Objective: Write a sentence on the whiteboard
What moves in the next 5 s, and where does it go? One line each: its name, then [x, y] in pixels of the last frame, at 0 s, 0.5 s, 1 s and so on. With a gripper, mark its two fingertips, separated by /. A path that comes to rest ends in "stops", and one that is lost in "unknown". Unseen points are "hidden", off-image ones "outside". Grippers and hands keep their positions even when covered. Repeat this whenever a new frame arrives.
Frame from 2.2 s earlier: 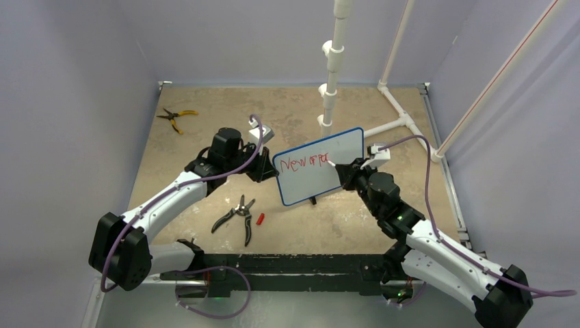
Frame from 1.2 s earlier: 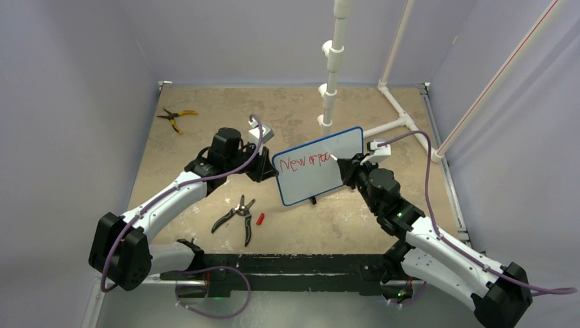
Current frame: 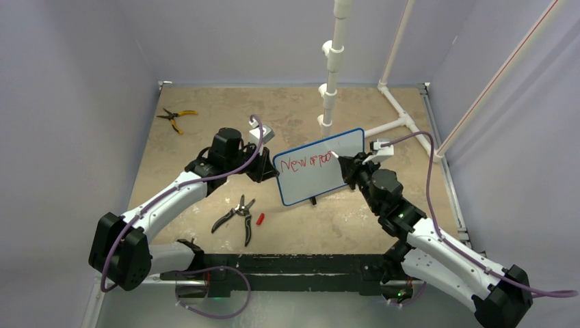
robot's right gripper: [341, 156]/[343, 156] [343, 159]/[345, 159] [343, 164]/[345, 164] [343, 161]/[344, 161] [345, 157]/[346, 157] [346, 157]/[348, 157] [350, 155]/[351, 155] [349, 157]/[350, 157] [349, 156]/[350, 157] [354, 154]/[355, 155] [351, 152]/[352, 152]

